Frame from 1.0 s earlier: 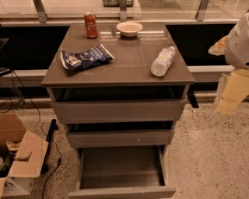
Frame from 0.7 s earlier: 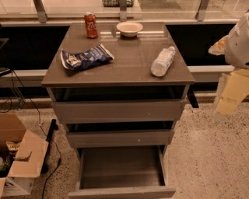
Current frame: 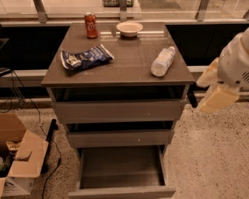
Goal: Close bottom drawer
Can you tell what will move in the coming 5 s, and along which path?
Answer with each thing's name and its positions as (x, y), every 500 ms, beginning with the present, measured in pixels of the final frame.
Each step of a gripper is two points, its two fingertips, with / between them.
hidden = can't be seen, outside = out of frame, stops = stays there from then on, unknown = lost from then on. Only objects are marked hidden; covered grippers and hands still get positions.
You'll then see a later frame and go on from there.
robot gripper: (198, 84)/(198, 111) (178, 123)/(179, 134) (168, 143)/(170, 150) (164, 154)/(166, 161) (161, 166)/(162, 172) (161, 174)/(163, 180) (162, 182)/(164, 187) (161, 187)/(163, 193) (161, 190)/(163, 195) (160, 190)/(162, 196) (160, 193)/(162, 197)

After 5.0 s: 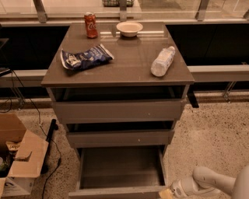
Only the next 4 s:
grey drawer: (122, 173) (122, 173) (122, 172) (122, 171) (122, 170) (121, 169) (122, 166) (122, 161) (121, 154)
robot gripper: (160, 193)/(162, 197) (158, 192)/(160, 197) (156, 190)/(158, 195) (155, 189)/(157, 194) (154, 188)/(156, 193) (154, 186)/(155, 191) (151, 182)/(153, 187) (146, 177)/(147, 181) (139, 173)/(140, 176)

